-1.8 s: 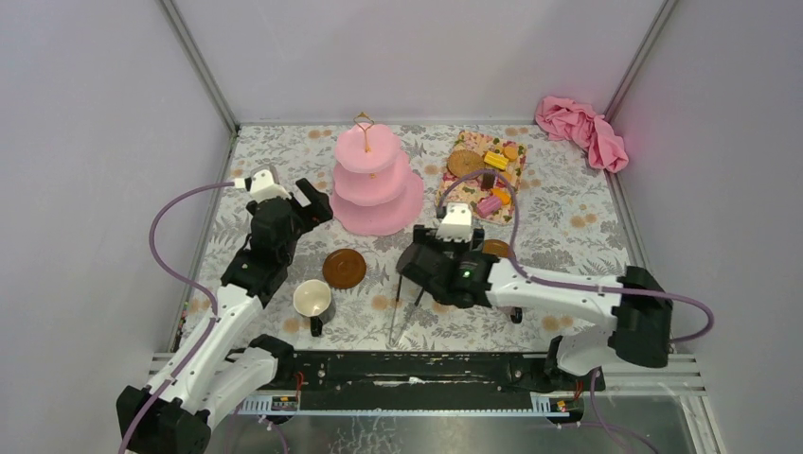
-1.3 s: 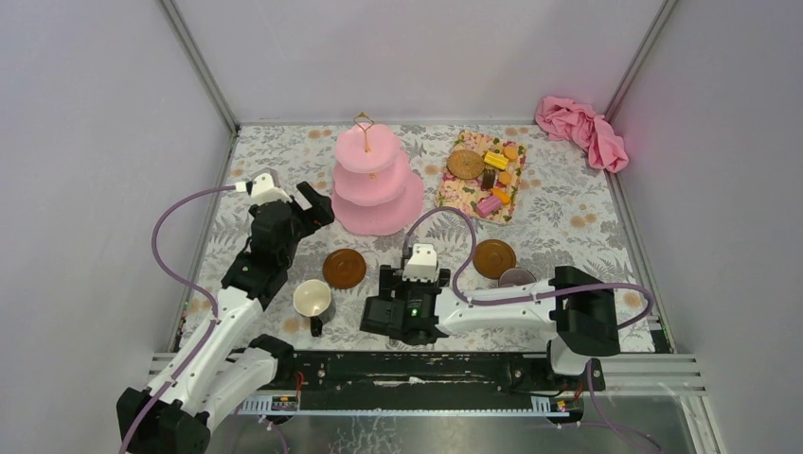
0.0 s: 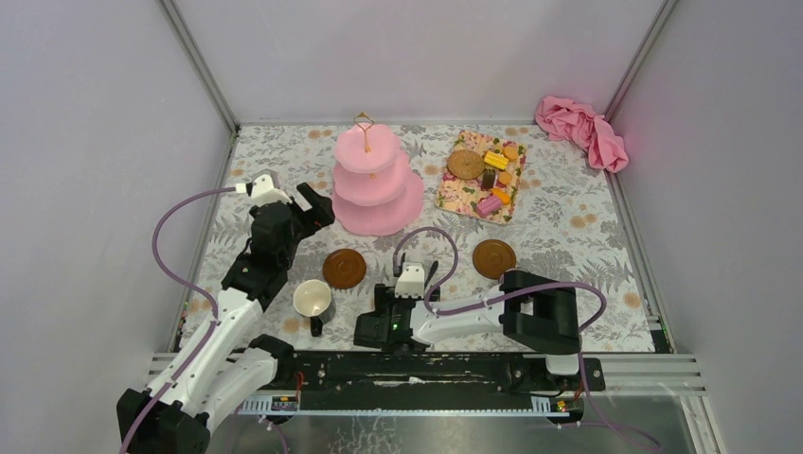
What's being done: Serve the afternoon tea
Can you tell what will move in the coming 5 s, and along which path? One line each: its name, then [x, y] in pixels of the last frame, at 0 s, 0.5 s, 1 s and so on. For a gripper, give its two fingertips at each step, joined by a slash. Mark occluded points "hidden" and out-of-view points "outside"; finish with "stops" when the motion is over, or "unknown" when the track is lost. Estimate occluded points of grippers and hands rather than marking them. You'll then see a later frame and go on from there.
metal tongs with black tips: [408, 300] [408, 300] [408, 300] [409, 300] [409, 296] [426, 267] [472, 230] [484, 188] [469, 190] [461, 205] [455, 218]
robot's right gripper: [390, 302]/[426, 304] [391, 302]/[425, 304] [395, 300]/[419, 302] [401, 303]/[421, 303] [398, 301]/[419, 299] [410, 276]/[432, 275] [459, 232]/[480, 235] [467, 201]/[487, 204] [450, 210]/[466, 211] [443, 225]/[463, 224] [437, 237]/[467, 234]

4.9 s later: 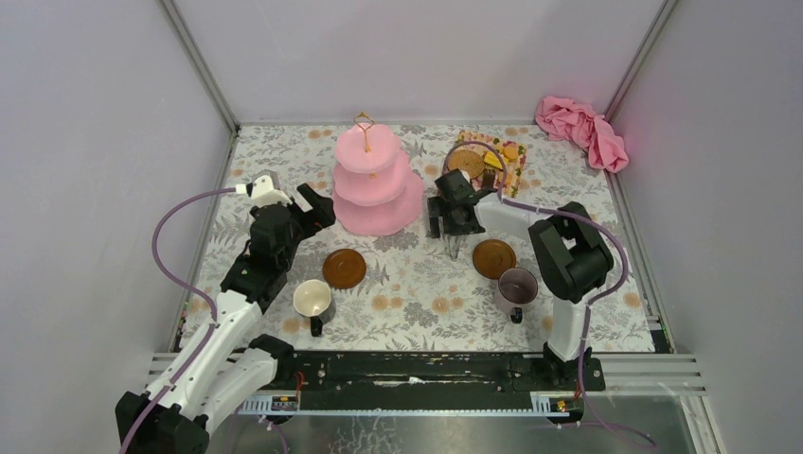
metal tongs with black tips: [455, 218] [455, 218] [455, 218] [455, 218] [455, 218] [456, 218] [455, 209] [473, 191] [483, 186] [489, 185] [489, 191]
robot's right gripper: [437, 235]/[467, 232] [434, 228]/[468, 226] [436, 231]/[469, 230] [442, 238]/[472, 237] [443, 230]/[466, 229] [449, 230]/[462, 230] [443, 219]/[456, 218] [464, 209]/[478, 211] [476, 201]/[490, 204] [479, 203]/[493, 206] [478, 209]/[492, 211]

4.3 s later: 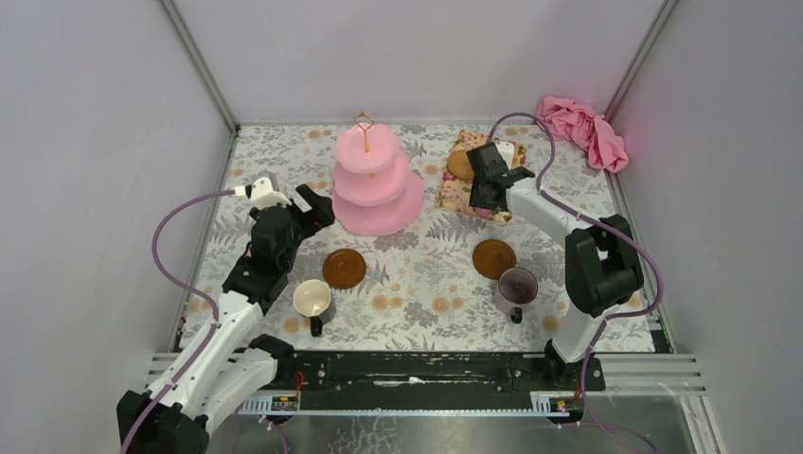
metal tongs with black tips: [489, 183] [489, 189] [489, 194] [489, 196] [490, 194] [493, 191] [494, 191] [472, 195] [451, 206] [440, 211] [431, 212]
robot's right gripper: [479, 202]/[493, 205] [478, 205]/[492, 208] [479, 210]/[493, 212] [480, 211]/[491, 213] [481, 210]/[492, 211] [482, 204]/[493, 205] [484, 203]/[495, 205] [460, 213]/[471, 213] [441, 225]/[452, 224] [431, 228]/[441, 226] [424, 226]/[435, 225]

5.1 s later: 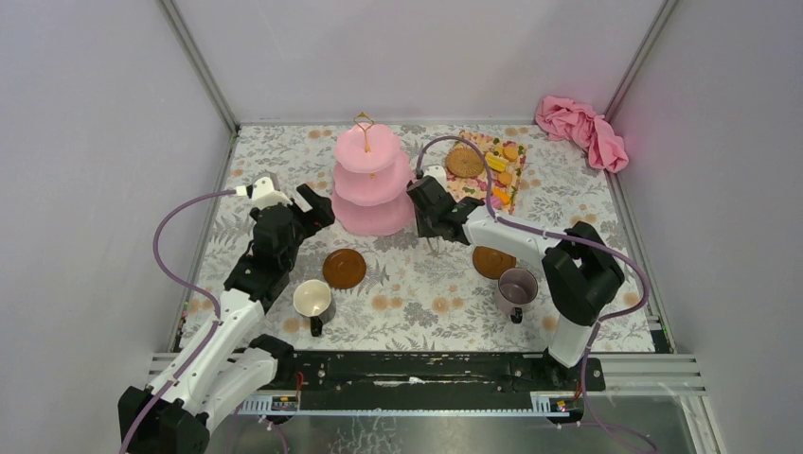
metal tongs with black tips: [429, 212] [422, 211] [418, 209] [414, 209] [409, 207] [406, 206] [406, 206] [409, 207] [414, 208] [421, 210] [432, 217]
robot's right gripper: [422, 227]/[433, 225] [417, 226]/[428, 224] [414, 224]/[424, 222] [414, 227]/[424, 225] [404, 218]/[414, 216] [403, 215]/[412, 213] [401, 217]/[415, 213] [405, 221]/[419, 217] [409, 222]/[422, 218] [414, 224]/[425, 221] [423, 229]/[435, 227]

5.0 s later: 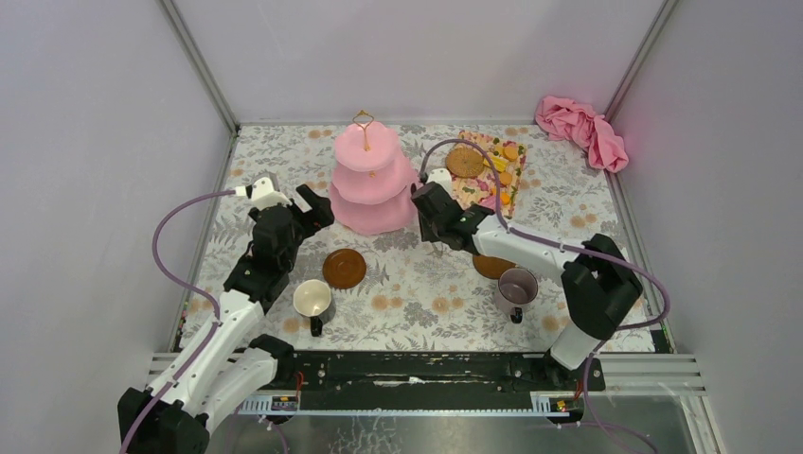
metal tongs with black tips: [433, 217] [458, 223] [475, 228] stops
robot's right gripper: [425, 229]/[436, 227] [455, 233]/[466, 234] [465, 242]/[476, 246] [464, 239]/[475, 244] [467, 231]/[479, 236] [466, 229]/[477, 235] [466, 230]/[478, 235] [466, 233]/[478, 239] [463, 235]/[474, 241] stops

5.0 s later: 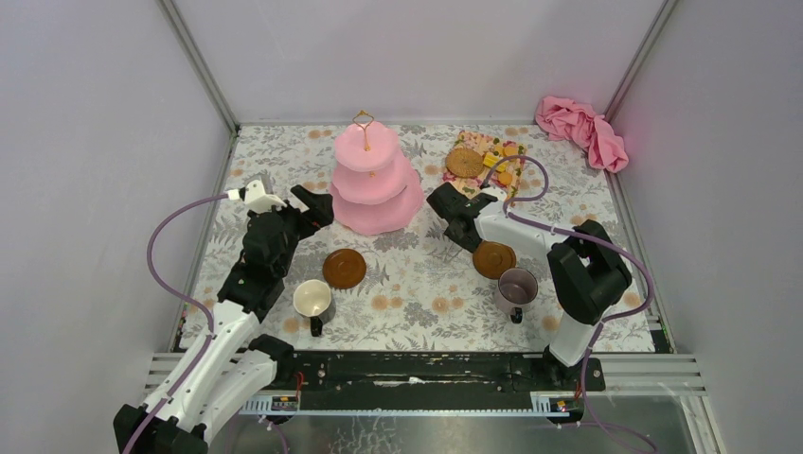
metal tongs with black tips: [478, 225] [478, 225] [476, 221] [475, 221] [474, 221] [474, 221] [475, 222] [473, 218] [463, 214] [445, 223] [428, 234]
robot's right gripper: [458, 235]/[470, 243] [459, 236]/[470, 244] [462, 230]/[473, 238] [461, 232]/[472, 240] [458, 232]/[469, 240] [457, 234]/[468, 242] [459, 238]/[468, 244] [464, 235]/[472, 239] [451, 226]/[461, 229] [436, 234]/[446, 235] [417, 247]/[427, 246]

